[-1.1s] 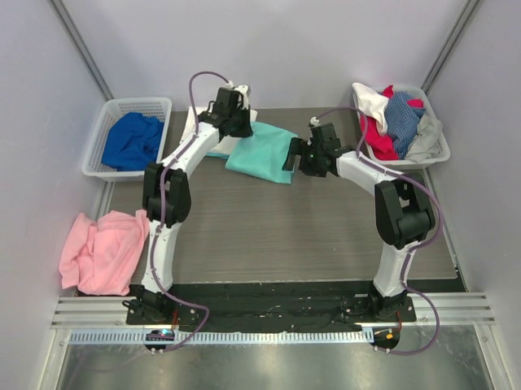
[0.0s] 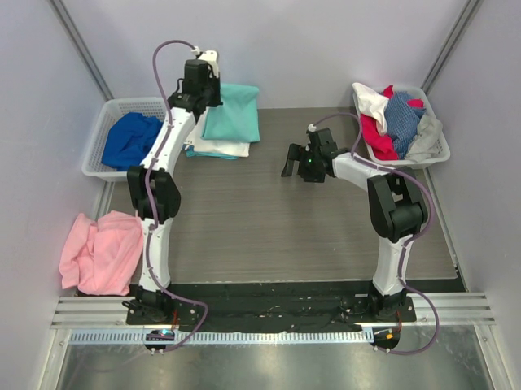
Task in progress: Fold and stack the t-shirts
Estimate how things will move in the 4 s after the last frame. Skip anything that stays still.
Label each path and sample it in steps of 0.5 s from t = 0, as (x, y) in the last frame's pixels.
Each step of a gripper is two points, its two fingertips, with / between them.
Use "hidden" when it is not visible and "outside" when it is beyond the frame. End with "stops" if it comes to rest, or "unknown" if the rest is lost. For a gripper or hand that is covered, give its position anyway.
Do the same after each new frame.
folded teal t-shirt: (232, 114) (228, 118) (225, 122) (223, 123) stops
robot's left gripper: (220, 97)/(220, 97) (212, 112)/(213, 112) (199, 112)/(199, 112) (196, 114)/(196, 114) (181, 112)/(203, 112) (184, 108)/(208, 106) (209, 128)/(237, 124) (197, 210)/(225, 205) (194, 217)/(222, 212)
robot's right gripper: (283, 175)/(305, 180) (284, 176)/(306, 181) (282, 173)/(303, 179) (281, 172)/(302, 177) (280, 171)/(301, 176) (283, 172)/(305, 177) (296, 175)/(321, 178) (312, 211)/(340, 215) (313, 215)/(341, 219)

